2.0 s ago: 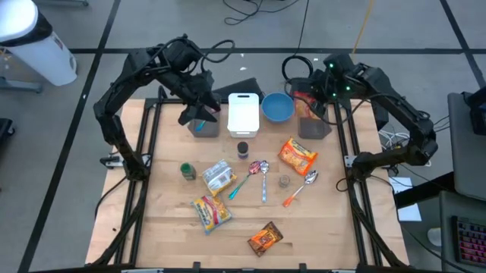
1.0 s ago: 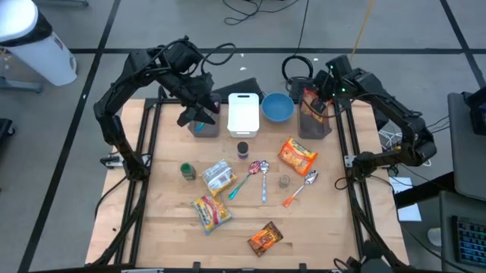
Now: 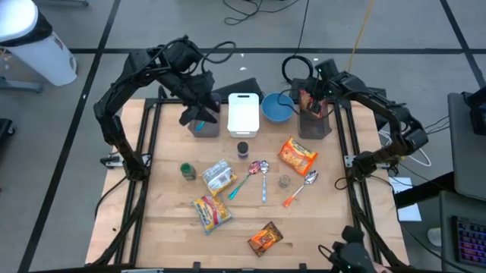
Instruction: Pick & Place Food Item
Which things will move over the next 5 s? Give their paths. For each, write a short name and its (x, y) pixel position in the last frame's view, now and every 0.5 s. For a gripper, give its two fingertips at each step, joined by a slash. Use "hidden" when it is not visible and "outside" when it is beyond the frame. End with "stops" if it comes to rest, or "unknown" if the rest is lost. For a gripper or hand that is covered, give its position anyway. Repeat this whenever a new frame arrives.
robot's left gripper: (220, 112)/(217, 122) (221, 111)/(218, 121) (221, 110)/(219, 120) (215, 104)/(214, 113) (209, 106)/(208, 115) (191, 122)/(193, 130) (198, 138)/(199, 143) (197, 150)/(196, 156) (193, 151)/(192, 157) (194, 150)/(194, 155) (194, 147)/(195, 152)
robot's right gripper: (310, 93)/(310, 93) (309, 94)/(310, 92) (308, 88)/(311, 84) (287, 76)/(290, 74) (268, 86)/(270, 82) (261, 95)/(263, 91) (242, 114)/(243, 110) (229, 150)/(229, 146) (228, 159)/(229, 149) (239, 153)/(243, 139) (248, 152)/(253, 142)

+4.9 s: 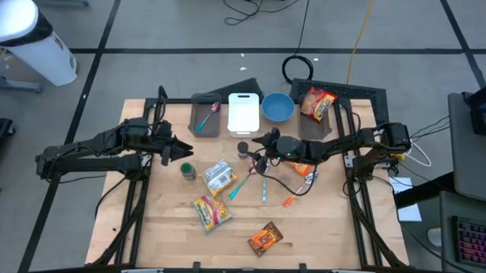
robot's left gripper: (194, 149)/(194, 154) (200, 145)/(202, 150) (204, 144)/(204, 149) (204, 143)/(204, 149) (203, 144)/(204, 149) (203, 144)/(204, 149) (203, 144)/(204, 149) (203, 145)/(204, 150) (206, 147)/(207, 152) (221, 139)/(221, 146) (239, 136)/(238, 145)
robot's right gripper: (246, 152)/(252, 141) (248, 157)/(254, 146) (245, 157)/(250, 147) (239, 154)/(244, 143) (240, 154)/(245, 144) (239, 153)/(244, 143) (236, 159)/(240, 149) (231, 159)/(235, 150) (231, 163)/(233, 156) stops

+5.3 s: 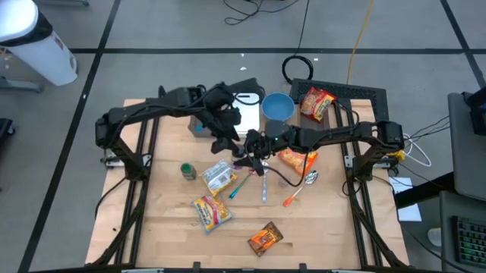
purple spice bottle with black cap: (238, 156) (238, 155) (238, 154) (238, 152) (238, 151) (237, 150) (237, 149) (237, 149) (238, 149) (236, 143) (233, 135)

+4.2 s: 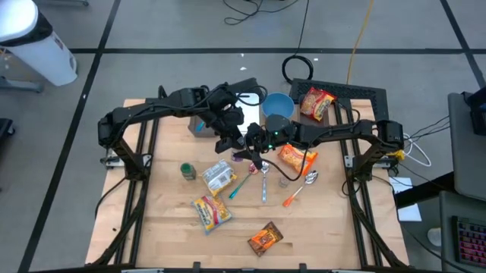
purple spice bottle with black cap: (238, 149) (235, 140) (232, 131) (231, 117) (238, 104) (243, 103) (246, 101) (244, 101) (246, 102) stops
robot's left gripper: (242, 140)/(241, 148) (241, 140)/(240, 149) (239, 134)/(239, 143) (230, 106)/(231, 114) (236, 93)/(239, 101) (247, 90)/(251, 96) (245, 88)/(251, 94) (243, 90)/(248, 96) (246, 93)/(251, 100) stops
robot's right gripper: (233, 155)/(233, 148) (233, 156)/(234, 146) (235, 154)/(235, 143) (249, 133)/(253, 120) (266, 126)/(272, 117) (270, 121)/(275, 113) (275, 119)/(278, 111) (280, 106)/(285, 100) stops

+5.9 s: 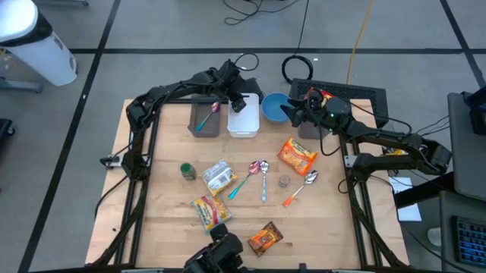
robot's left gripper: (237, 94)/(242, 101) (238, 93)/(243, 99) (235, 90)/(243, 99) (234, 84)/(241, 93) (208, 87)/(217, 95) (203, 102)/(212, 109) (194, 116)/(203, 123) (182, 152)/(187, 159) (187, 180)/(190, 186) (193, 199)/(198, 200) (204, 197)/(211, 195)
robot's right gripper: (281, 105)/(287, 100) (280, 105)/(287, 101) (280, 106)/(287, 101) (280, 106)/(287, 101) (280, 106)/(287, 101) (280, 107)/(286, 102) (278, 114)/(283, 109) (276, 116)/(282, 113) (268, 131)/(275, 127) (264, 140)/(268, 134) (265, 159)/(264, 150)

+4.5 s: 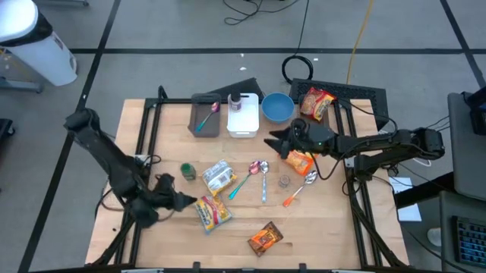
green-capped spice jar: (188, 171) (188, 171) (188, 171) (190, 170) (193, 168) (200, 167) (200, 164) (200, 164) (200, 164) hidden hidden
white and yellow snack bag: (218, 177) (218, 177) (218, 177) (218, 177) (219, 177) (225, 177) (224, 179) (228, 180) (236, 184) (232, 178) (221, 173)
robot's left gripper: (193, 199)/(198, 200) (204, 197)/(211, 195) (201, 187)/(209, 184) (201, 188)/(209, 184) (203, 185)/(210, 181) (210, 186)/(217, 183) (213, 188)/(216, 187) (219, 187)/(220, 187) (229, 189)/(229, 189) (231, 182)/(231, 182) (220, 167)/(220, 167)
robot's right gripper: (264, 140)/(268, 134) (265, 159)/(264, 150) (267, 162)/(264, 153) (267, 161)/(264, 153) (266, 161)/(264, 153) (266, 161)/(264, 153) (266, 161)/(264, 154) (266, 161)/(264, 154) (266, 162)/(265, 154) (267, 163)/(265, 155) (272, 172)/(265, 163)

